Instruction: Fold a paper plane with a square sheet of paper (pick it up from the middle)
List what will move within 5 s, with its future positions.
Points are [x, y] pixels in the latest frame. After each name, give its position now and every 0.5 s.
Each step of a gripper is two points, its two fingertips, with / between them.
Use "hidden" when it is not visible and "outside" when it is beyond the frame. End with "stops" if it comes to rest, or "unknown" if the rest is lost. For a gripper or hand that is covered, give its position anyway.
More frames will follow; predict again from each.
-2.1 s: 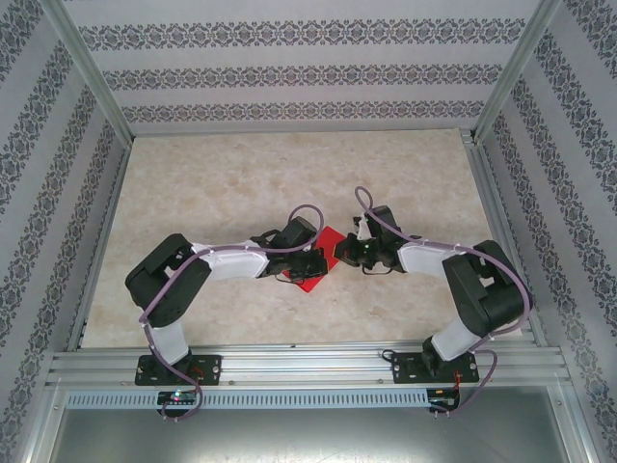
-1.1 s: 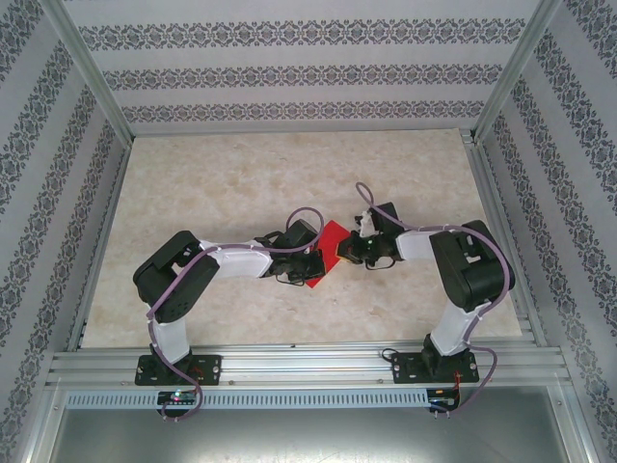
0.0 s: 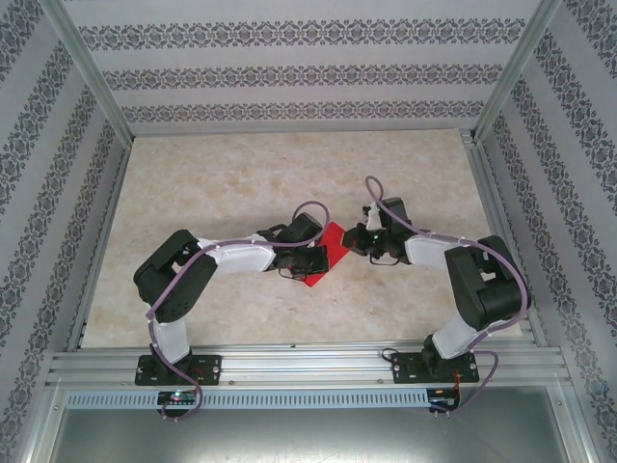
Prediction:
robot's left gripper: [325, 269]/[326, 269] [334, 266]/[335, 266] [332, 268]/[333, 268] [323, 278]/[323, 278] [316, 286]/[317, 286] [295, 266]/[304, 265] [236, 251]/[258, 239] [231, 255]/[256, 240] [233, 258]/[259, 243] [236, 257]/[263, 241] [242, 258]/[268, 243]
robot's right gripper: [342, 242]/[342, 242] [340, 251]/[340, 251] [339, 250]/[339, 250] [339, 250]/[339, 250] [339, 250]/[339, 250] [337, 242]/[338, 242] [295, 253]/[303, 254] [295, 273]/[303, 272] [316, 252]/[329, 253] [321, 254]/[332, 255] [307, 247]/[317, 248]

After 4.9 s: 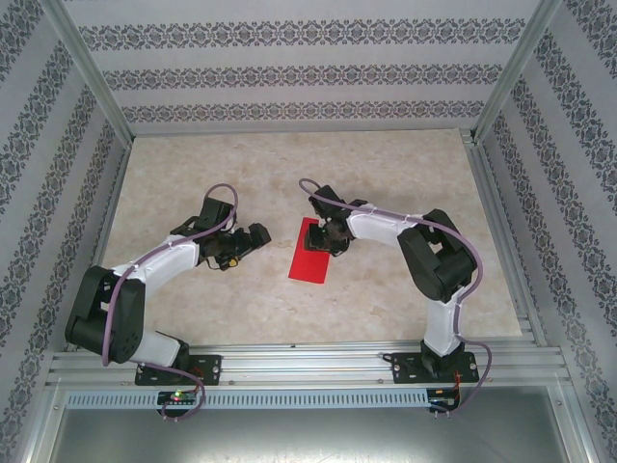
robot's left gripper: [241, 258]/[267, 242] [256, 266]/[282, 251] [270, 272]/[297, 259] [273, 272]/[294, 261] [294, 275]/[308, 268] [286, 270]/[301, 263] [260, 266]/[275, 256] [256, 268]/[273, 256] [256, 268]/[273, 256] [270, 265]/[285, 253] [283, 265]/[295, 256]
robot's right gripper: [310, 248]/[320, 249] [313, 240]/[324, 242] [313, 245]/[321, 248] [315, 247]/[322, 249] [317, 249]/[322, 251] [317, 249]/[325, 250] [300, 267]/[323, 262] [297, 272]/[322, 266] [306, 269]/[322, 265] [308, 265]/[323, 264] [308, 263]/[323, 265]

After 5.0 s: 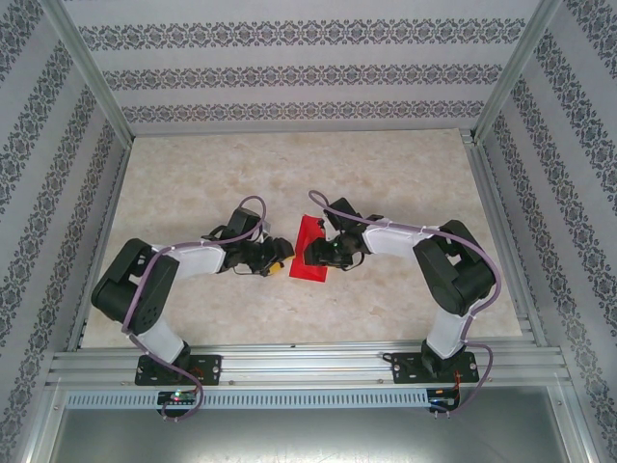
robot's left gripper: [284, 265]/[295, 256] [296, 262]/[299, 259] [296, 265]/[297, 265] [296, 265]/[297, 265] [301, 262]/[304, 259] [307, 256]/[311, 253] [309, 258]/[312, 255] [310, 257]/[313, 255] [310, 257]/[313, 255] [313, 251]/[316, 249] [319, 246]/[321, 244]
robot's right gripper: [308, 263]/[323, 265] [309, 262]/[323, 264] [308, 258]/[323, 263] [315, 254]/[324, 258] [312, 258]/[320, 261] [312, 258]/[320, 261] [320, 252]/[324, 254] [317, 253]/[327, 256] [320, 256]/[321, 257] [323, 258]/[324, 258] [325, 257]/[327, 257]

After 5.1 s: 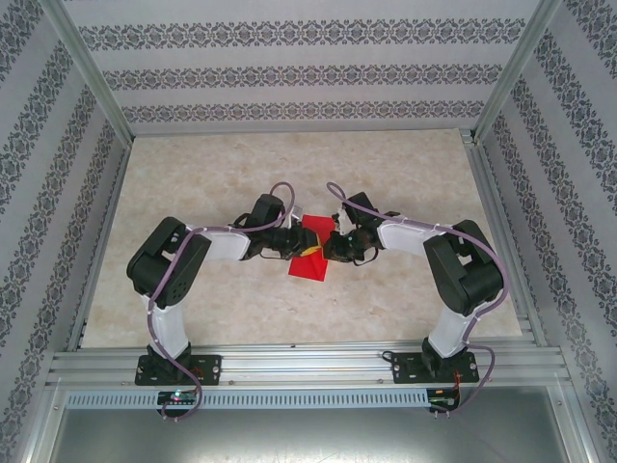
robot's left gripper: [319, 247]/[321, 245] [317, 252]/[319, 250] [318, 250]/[321, 249] [318, 251]/[320, 249] [317, 252]/[318, 251] [315, 253]/[317, 252] [316, 249]/[317, 249] [315, 253]/[316, 253] stops

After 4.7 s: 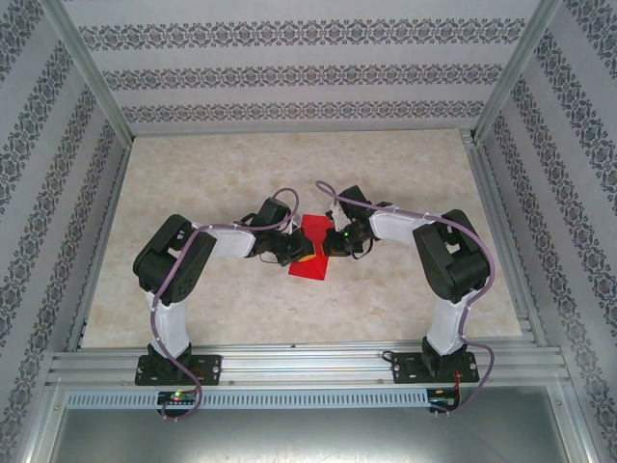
robot's left gripper: [315, 255]/[315, 255] [312, 257]/[313, 257] [311, 258]/[312, 258] [311, 258]/[312, 258] [309, 259]/[310, 259] [310, 256]/[311, 255] [310, 254]/[311, 253] [309, 254]/[310, 253] [309, 255]/[310, 254] [308, 255]/[309, 254] [291, 252]/[293, 251]
robot's right gripper: [326, 254]/[326, 254] [325, 253]/[326, 253] [323, 252]/[328, 252] [330, 244]/[334, 244] [315, 262]/[316, 262] [317, 269]/[318, 269] [317, 272]/[318, 272] [316, 264]/[322, 265] [321, 253]/[329, 255] [320, 249]/[321, 249] [306, 252]/[306, 252]

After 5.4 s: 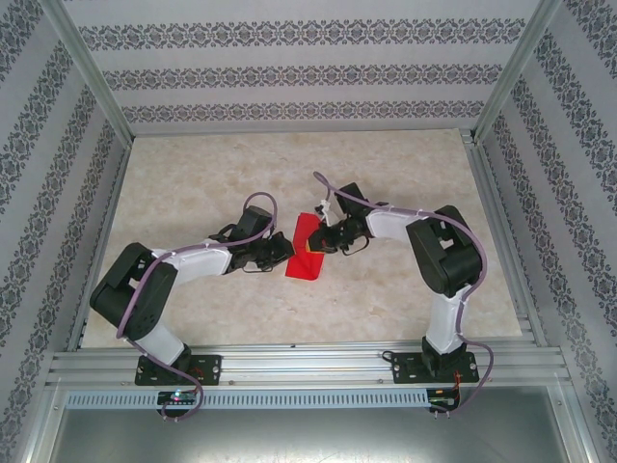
robot's left gripper: [291, 254]/[294, 253] [305, 249]/[307, 248] [310, 246]/[312, 245] [311, 248]/[313, 247] [311, 250]/[312, 249] [311, 249]/[313, 248] [311, 252]/[312, 251] [310, 253]/[311, 253] stops
robot's right gripper: [308, 250]/[308, 250] [318, 247]/[318, 247] [320, 249]/[320, 249] [322, 249]/[322, 249] [321, 250]/[321, 250] [322, 250]/[322, 250] [322, 250]/[322, 250] [322, 250]/[322, 250] [322, 251]/[322, 251] [325, 242]/[330, 243] [314, 264]/[314, 264]

